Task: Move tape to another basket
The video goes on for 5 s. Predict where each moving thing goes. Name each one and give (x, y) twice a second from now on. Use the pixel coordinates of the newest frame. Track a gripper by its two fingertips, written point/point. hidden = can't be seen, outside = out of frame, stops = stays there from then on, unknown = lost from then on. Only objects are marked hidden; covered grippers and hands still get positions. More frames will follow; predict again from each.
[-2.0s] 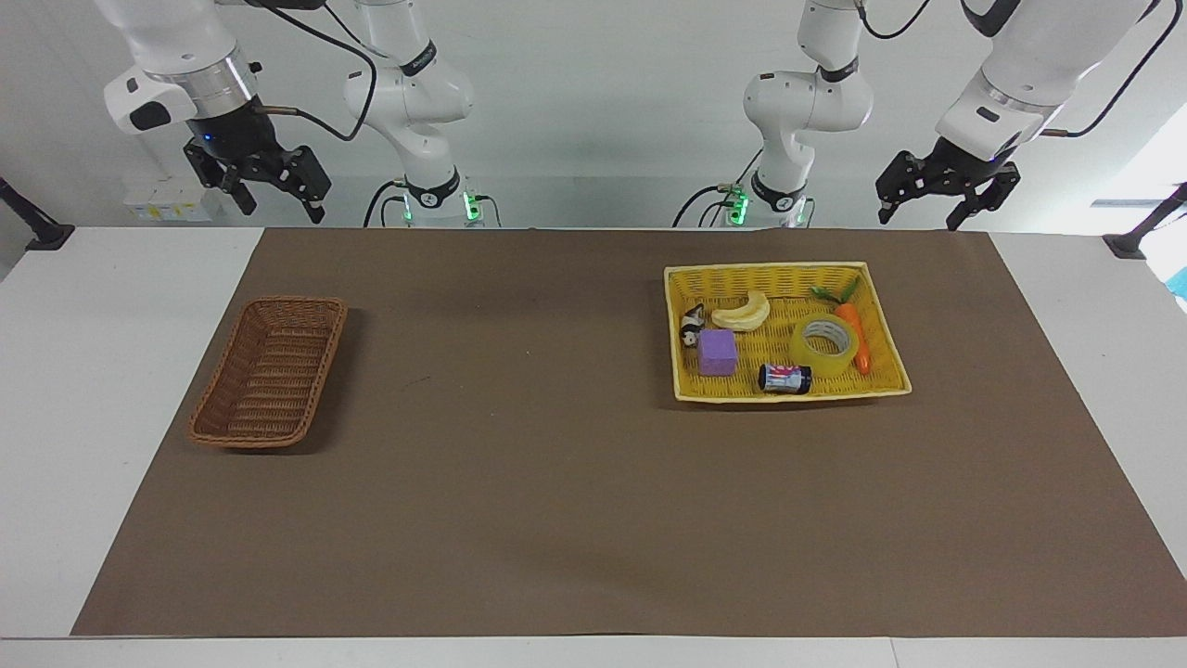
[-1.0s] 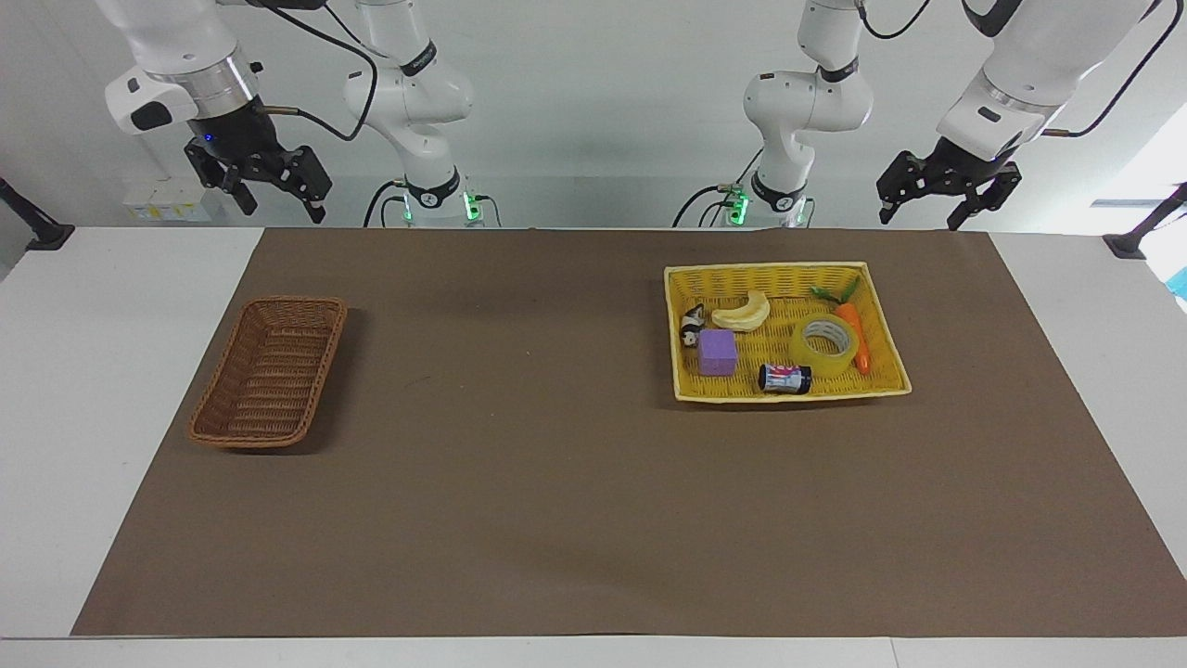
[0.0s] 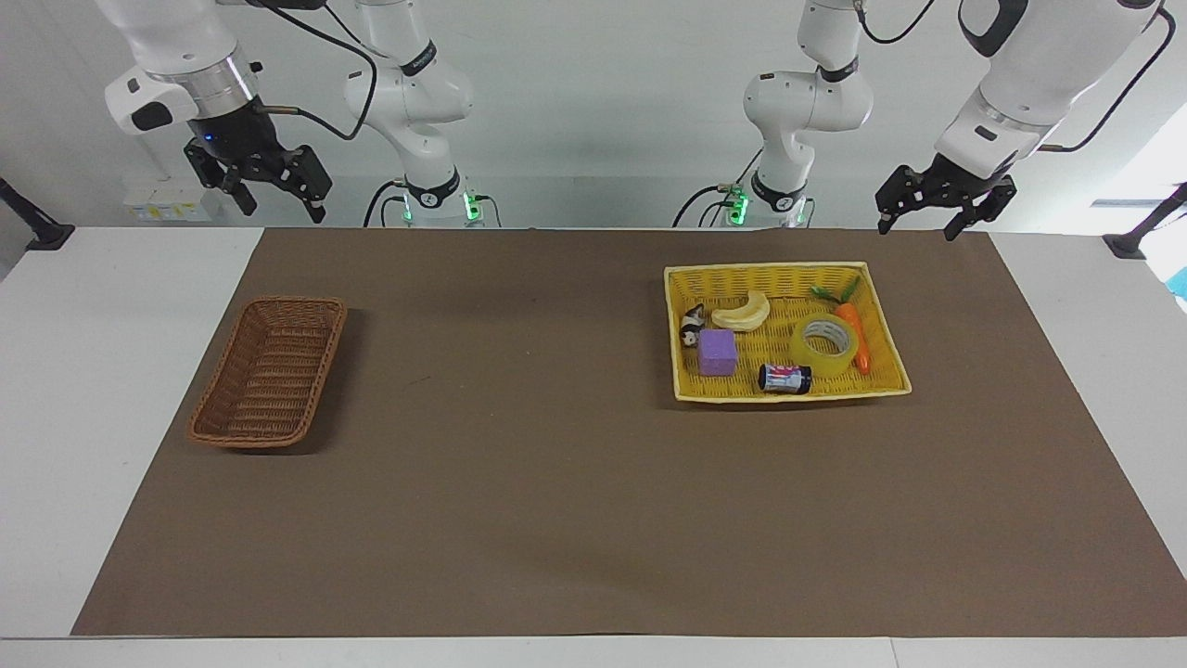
yellow tape roll: (823, 343) (823, 343) (823, 343) (823, 343) (820, 343) (818, 345) (824, 332) (767, 313) (657, 286) (575, 258) (516, 252)
robot's left gripper: (877, 256)/(937, 260) (876, 288)/(931, 287) (851, 317)/(897, 316) (825, 347)/(858, 347) (830, 353)/(843, 353) (833, 350)/(844, 349) (846, 333)/(858, 333) (793, 317)/(805, 316) (677, 296)/(689, 295) (593, 266)/(605, 267) (532, 265)/(544, 268)
robot's right gripper: (254, 210)/(318, 217) (254, 210)/(318, 217) (254, 210)/(318, 217) (254, 210)/(318, 217) (254, 210)/(318, 217) (254, 210)/(318, 217) (254, 210)/(318, 217) (278, 220)/(342, 214) (350, 240)/(406, 221) (436, 250)/(480, 219) (469, 252)/(506, 214)

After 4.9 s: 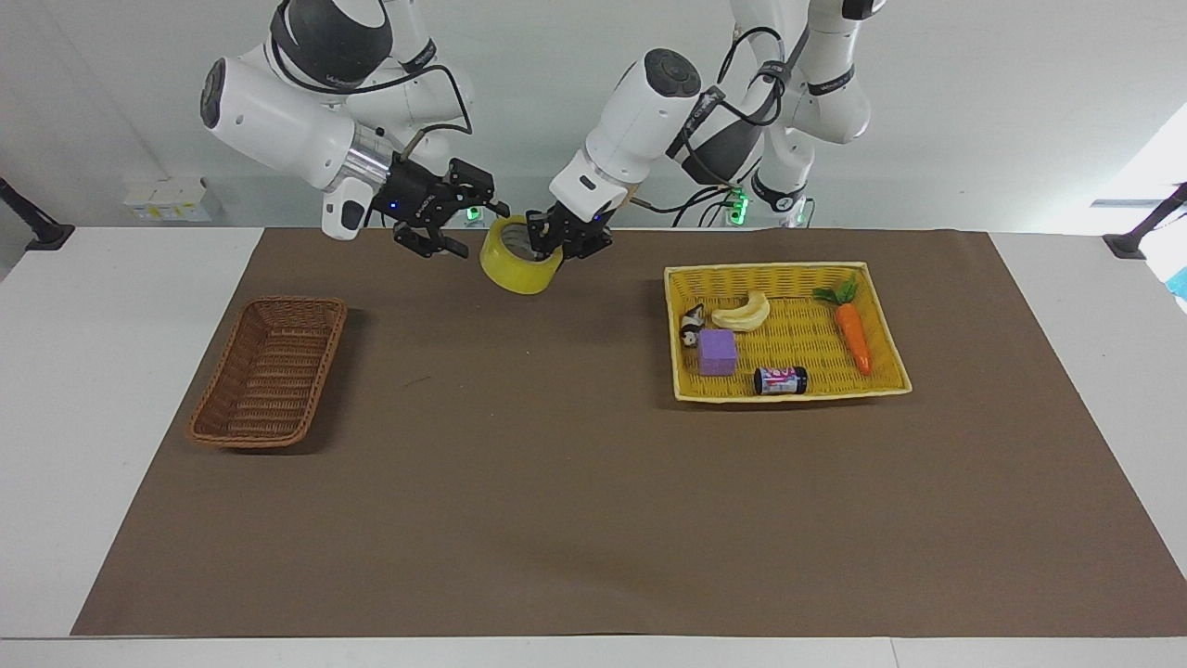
yellow tape roll: (521, 256) (496, 239) (478, 230) (467, 232) (457, 234) (393, 237) (309, 249) (278, 296) (276, 329) (278, 350) (276, 354)
robot's left gripper: (539, 265)/(552, 267) (518, 253)/(531, 256) (492, 235)/(505, 239) (486, 234)/(510, 241) (498, 196)/(548, 209) (566, 233)/(618, 239) (697, 285)/(750, 284) (811, 304)/(868, 306) (891, 274)/(955, 279) (917, 233)/(984, 236) (918, 229)/(985, 233)
robot's right gripper: (468, 251)/(505, 214) (460, 259)/(494, 217) (458, 253)/(483, 222) (470, 236)/(470, 236) (454, 240)/(454, 240) (367, 245)/(367, 245) (287, 280)/(287, 280) (281, 322)/(281, 322) (282, 348)/(282, 348) (281, 355)/(281, 355) (273, 363)/(286, 355)

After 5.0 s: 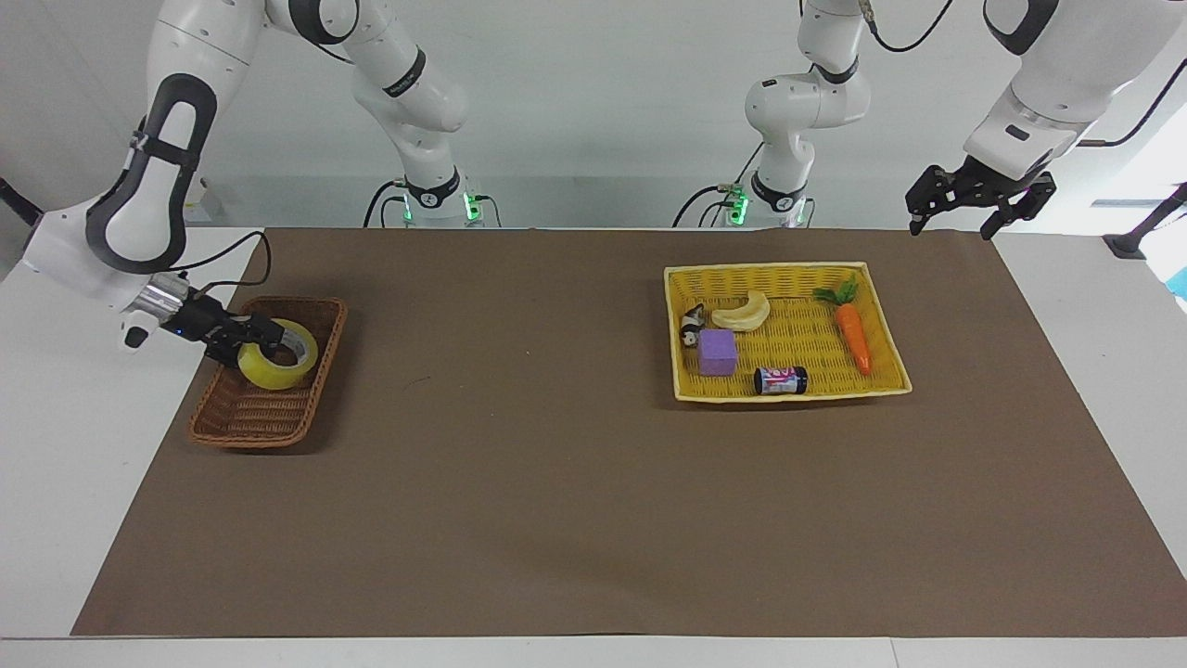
robot's right gripper: (271, 364)/(285, 355) (215, 373)/(250, 357) (188, 359)/(240, 349) (218, 320)/(275, 317) (240, 293)/(298, 295) (248, 252)/(308, 257) (265, 215)/(329, 221) (268, 222)/(332, 229) (264, 211)/(329, 217) stops

